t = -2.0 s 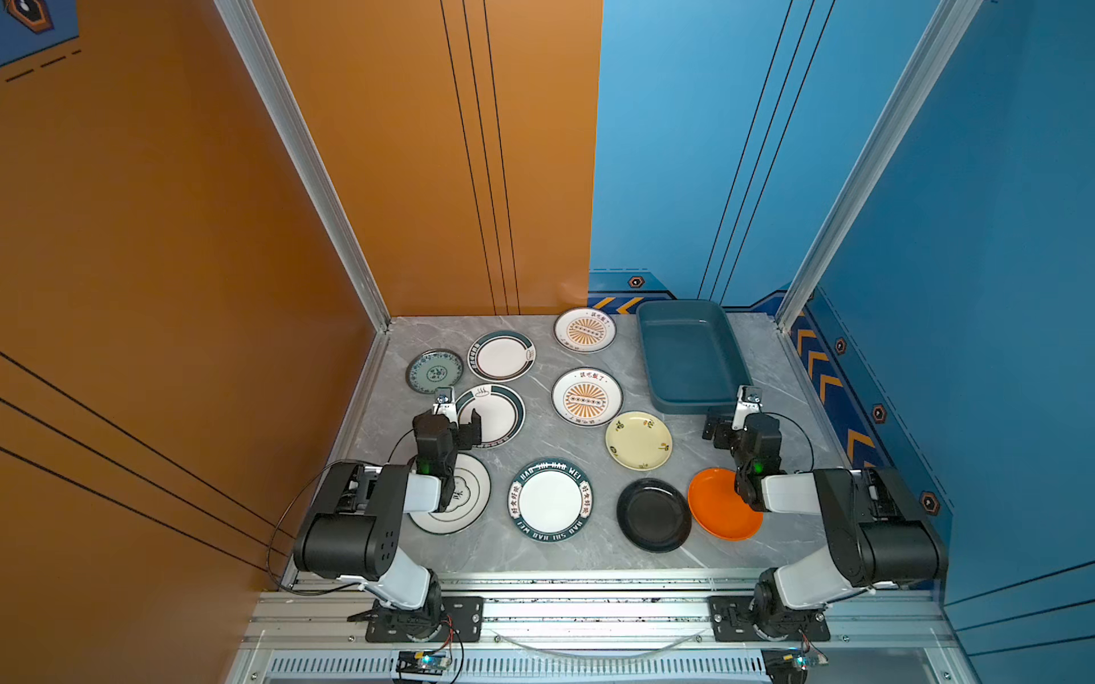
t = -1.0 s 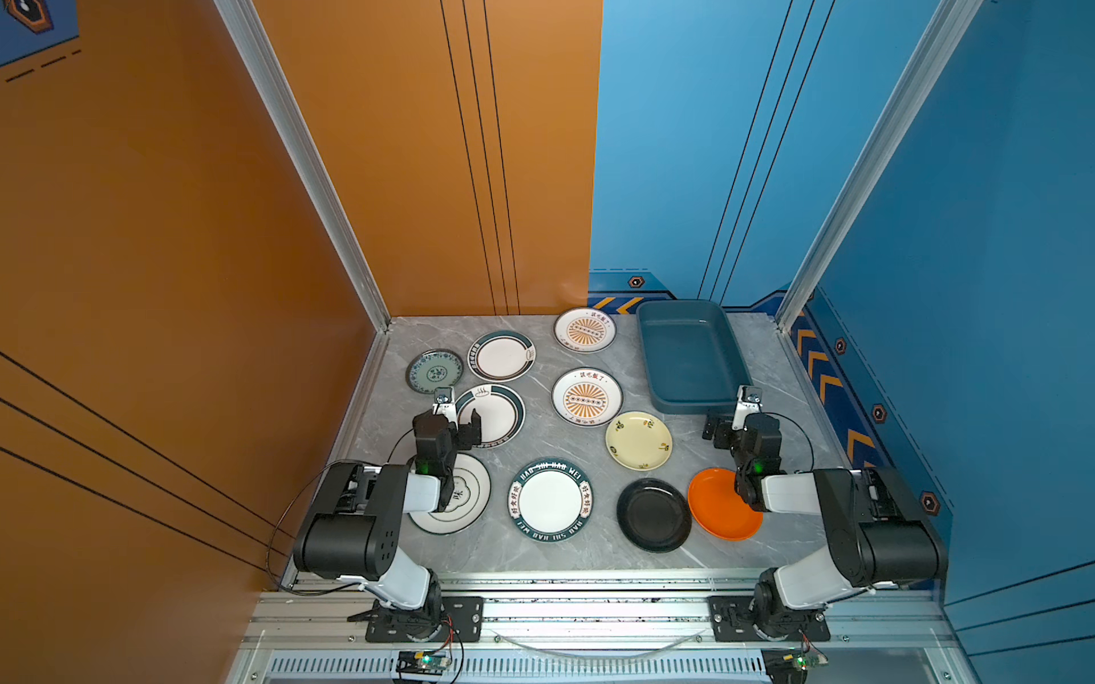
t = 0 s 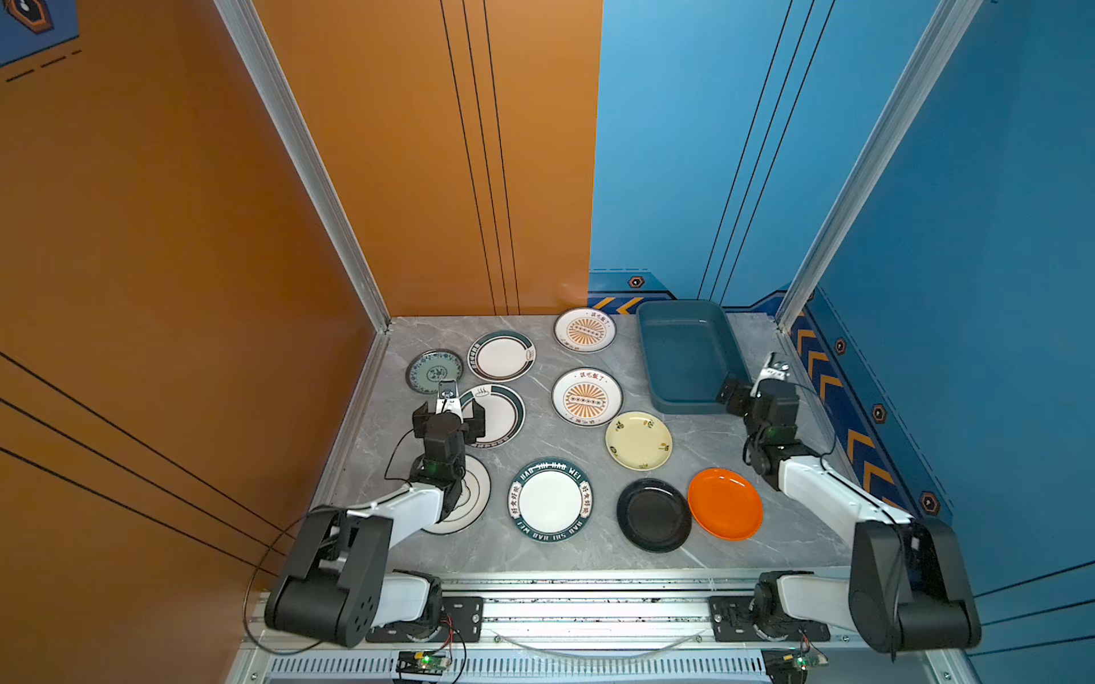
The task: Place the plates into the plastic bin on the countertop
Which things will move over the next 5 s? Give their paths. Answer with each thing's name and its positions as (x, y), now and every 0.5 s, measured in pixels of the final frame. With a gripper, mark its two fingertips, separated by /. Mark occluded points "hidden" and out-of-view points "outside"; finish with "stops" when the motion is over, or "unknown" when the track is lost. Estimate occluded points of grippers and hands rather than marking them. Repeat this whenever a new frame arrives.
white plate with orange sunburst: (587, 397) (587, 397) (587, 397) (588, 396) (590, 395) (592, 393) (586, 383) (580, 372) (583, 376) (608, 363) (633, 350)
robot's left gripper: (428, 404)/(472, 402) (471, 381)/(511, 374) (542, 414)/(564, 398) (553, 417)/(569, 402) (559, 408)/(569, 398) (564, 401)/(565, 400) (555, 402)/(557, 401) (546, 373)/(547, 373) (550, 378)/(552, 377) (554, 379)/(555, 378) (555, 388)/(581, 372)
robot's right gripper: (730, 377)/(773, 390) (744, 382)/(778, 408) (735, 387)/(770, 412) (736, 388)/(770, 412) (736, 388)/(770, 413) (735, 389)/(770, 414) (715, 392)/(749, 412) (642, 388)/(668, 400) (607, 383)/(625, 391) (600, 376)/(605, 380) (625, 361)/(626, 362)

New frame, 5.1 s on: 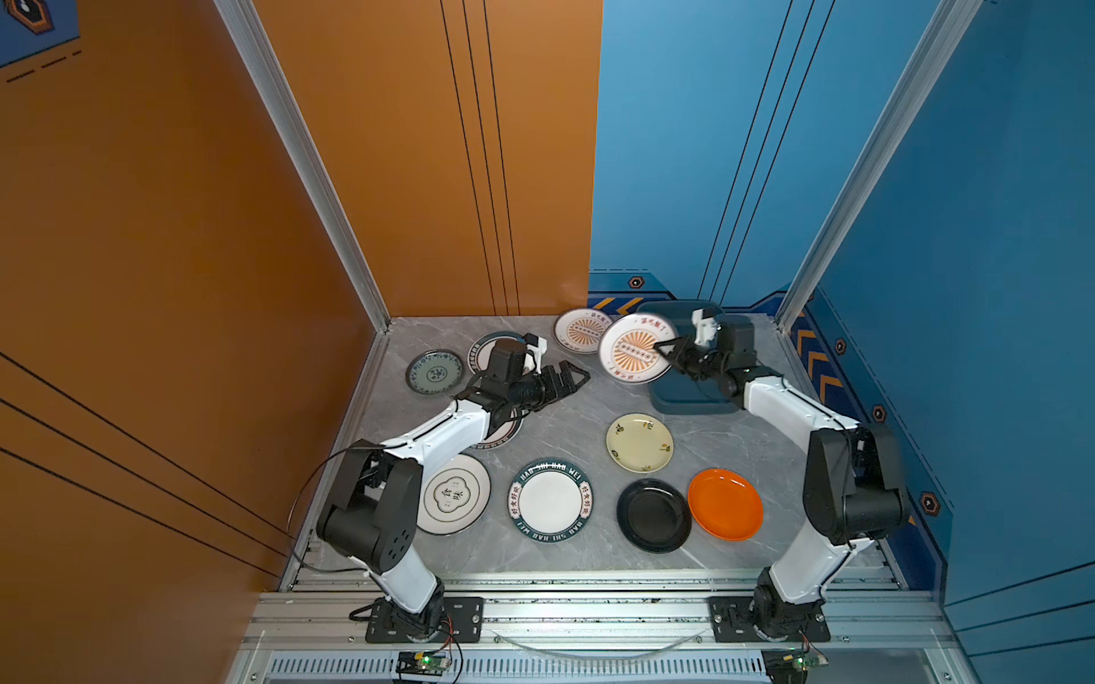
white plate with orange sunburst: (638, 347) (684, 316) (674, 337) (674, 341) stops
cream yellow plate: (638, 441) (638, 441) (638, 441) (638, 441) (638, 441) (640, 442) (644, 446) (629, 444) (619, 417) (622, 410) (639, 389)
robot's left gripper: (563, 390)/(589, 376) (593, 407)/(623, 402) (597, 418)/(625, 415) (600, 421)/(626, 420) (606, 430)/(626, 431) (615, 433)/(621, 433) (621, 433)/(623, 433) (597, 438)/(599, 438) (592, 408)/(593, 408) (595, 400)/(596, 400) (589, 400)/(601, 397)
robot's right gripper: (654, 347)/(655, 348) (701, 316)/(702, 318) (690, 333)/(691, 335) (690, 341)/(696, 347) (691, 357)/(702, 364) (683, 357)/(700, 364) (692, 345)/(715, 353) (703, 356)/(728, 365) (656, 404)/(675, 411) (645, 406)/(653, 409) (647, 403)/(648, 403)

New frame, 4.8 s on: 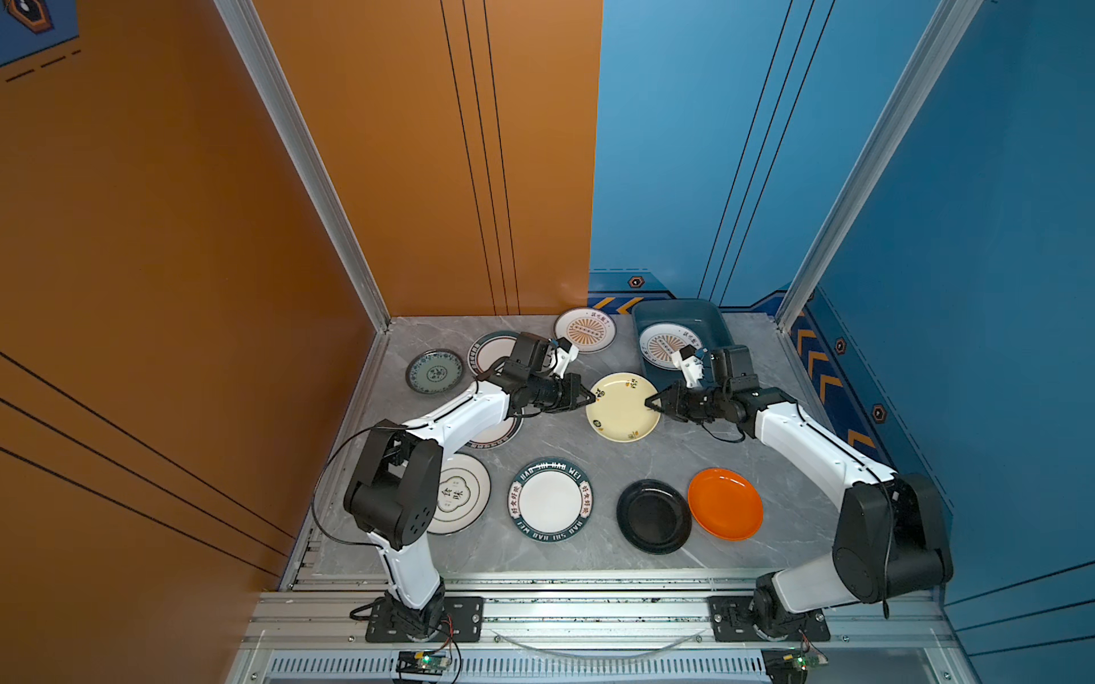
cream yellow plate: (623, 407) (664, 363) (690, 368) (691, 381) stops
black plate: (654, 516) (654, 516) (654, 516) (654, 516) (654, 516) (654, 516) (654, 516) (654, 516) (659, 520) (647, 506) (618, 446)
robot's left gripper: (594, 400)/(596, 399) (583, 401)/(607, 395) (576, 408)/(604, 402) (572, 409)/(601, 403) (569, 411)/(598, 405) (579, 423)/(608, 423) (604, 480)/(634, 493) (615, 498)/(634, 508) (627, 507)/(633, 510) (626, 497)/(627, 497) (585, 436)/(586, 436)
robot's right gripper: (646, 404)/(647, 405) (686, 364)/(687, 365) (711, 363)/(713, 364) (712, 377)/(714, 378) (722, 390)/(736, 393) (723, 378)/(739, 379) (716, 376)/(733, 378) (720, 383)/(738, 385) (723, 385)/(740, 387) (707, 403)/(724, 406) (663, 414)/(680, 418)

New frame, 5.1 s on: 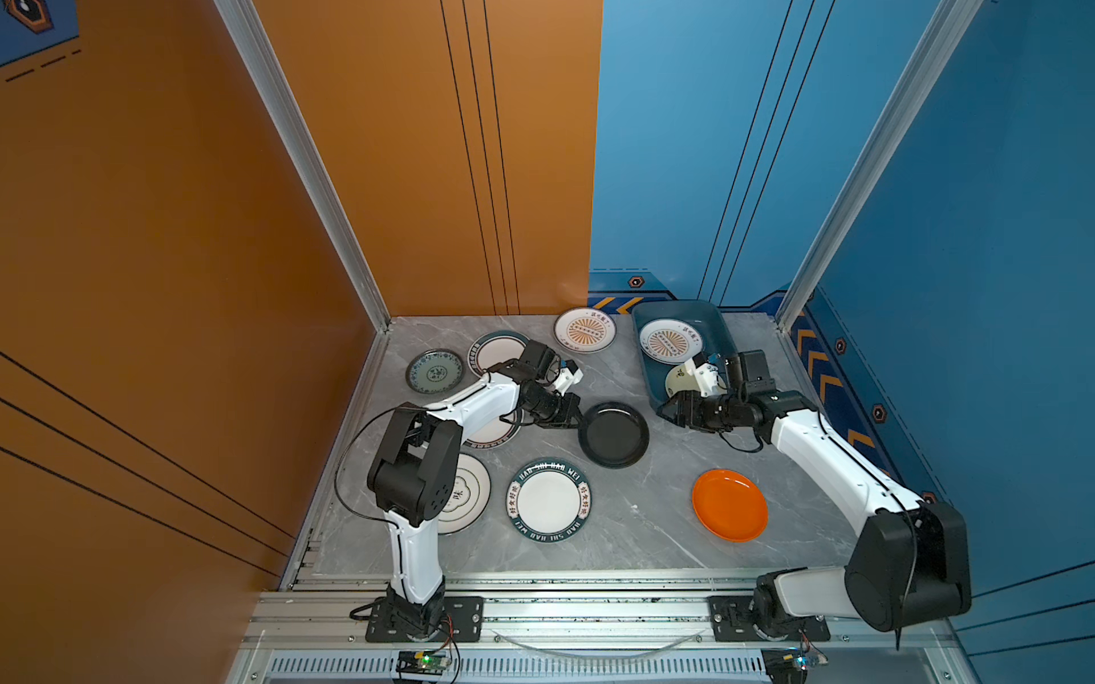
black plate: (613, 434) (620, 417) (626, 400) (683, 363) (696, 374) (696, 384) stops
robot's left gripper: (585, 426)/(586, 426) (589, 417)/(590, 417) (579, 414)/(596, 412) (560, 415)/(592, 414) (546, 422)/(579, 422) (526, 431)/(561, 428) (526, 429)/(561, 426) (493, 470)/(533, 465) (500, 486)/(536, 480) (510, 499)/(533, 496) (536, 487)/(537, 487)
robot's right gripper: (657, 412)/(673, 417) (633, 422)/(643, 424) (633, 409)/(635, 409) (718, 340)/(720, 341) (714, 376)/(716, 378) (714, 385)/(720, 388) (722, 393)/(734, 398) (710, 352)/(726, 355) (694, 365)/(711, 367) (680, 374)/(697, 376) (669, 383)/(685, 384)

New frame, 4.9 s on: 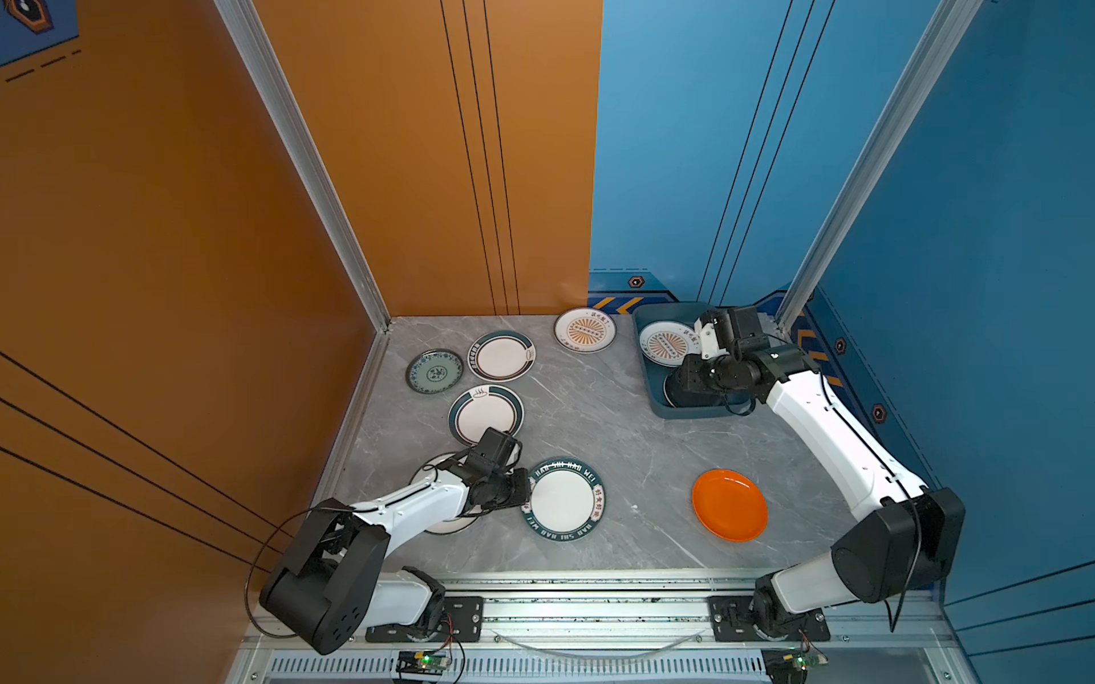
white plate with lettered green rim: (563, 499) (569, 486) (574, 474) (577, 460) (578, 453) (574, 450) (617, 376) (661, 340) (679, 338) (686, 342) (672, 342)
robot's left gripper: (524, 495)/(530, 494) (536, 480)/(538, 479) (539, 457)/(540, 457) (538, 451)/(540, 450) (539, 446)/(540, 446) (536, 446)/(537, 445) (526, 441)/(552, 432) (476, 428)/(509, 410) (464, 422)/(496, 402) (457, 422)/(489, 401) (453, 426)/(486, 408)
robot's right gripper: (676, 377)/(693, 378) (646, 416)/(662, 418) (620, 442)/(636, 446) (605, 447)/(620, 452) (596, 444)/(606, 449) (597, 440)/(598, 441) (633, 375)/(634, 375) (693, 323)/(694, 324) (693, 327)/(694, 328) (707, 342)/(708, 343) (689, 346)/(696, 351)

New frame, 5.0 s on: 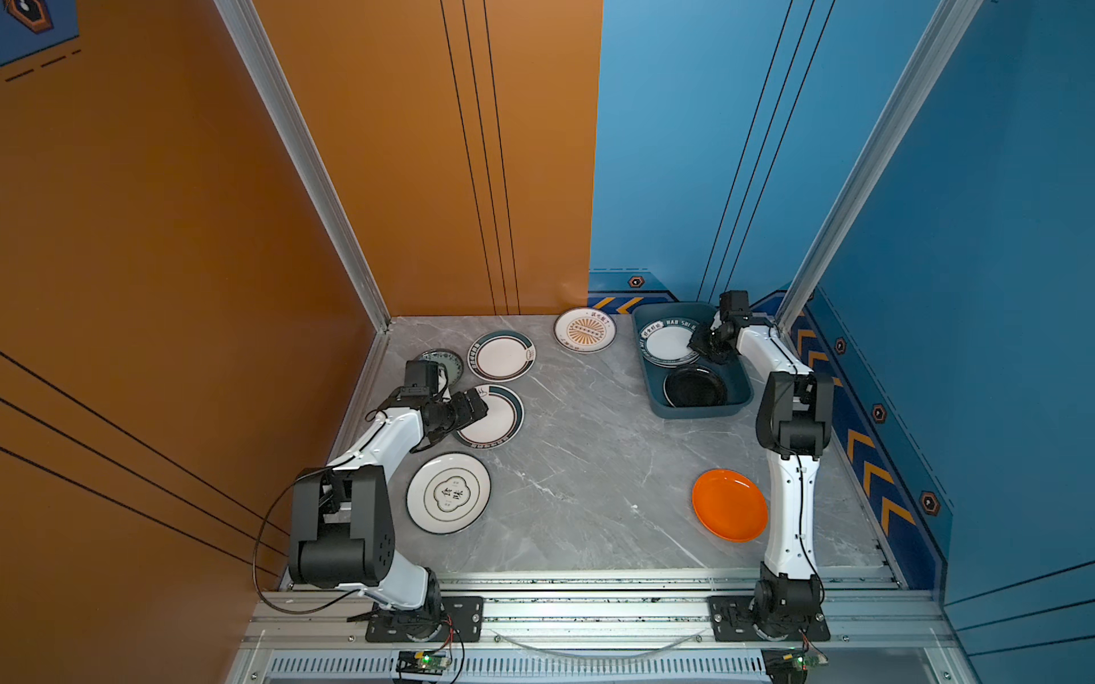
white plate with green and red rim: (488, 416) (488, 416) (488, 416) (495, 415) (507, 409) (523, 406) (545, 409) (562, 401) (567, 399) (582, 396) (655, 333)
robot's left gripper: (453, 426)/(486, 408) (451, 421)/(485, 404) (443, 418)/(474, 401) (455, 416)/(474, 404) (475, 410)/(477, 409) (485, 404)/(486, 404) (513, 405)/(514, 404) (526, 397)/(527, 396) (534, 395)/(535, 394) (530, 397)/(545, 388) (525, 397)/(554, 384)
robot's right gripper: (689, 346)/(696, 351) (690, 353)/(707, 360) (707, 315)/(729, 322) (701, 345)/(721, 352) (676, 362)/(694, 369) (628, 394)/(644, 398) (597, 405)/(613, 412) (589, 401)/(602, 410) (585, 399)/(589, 403) (592, 394)/(593, 396) (693, 317)/(695, 319)

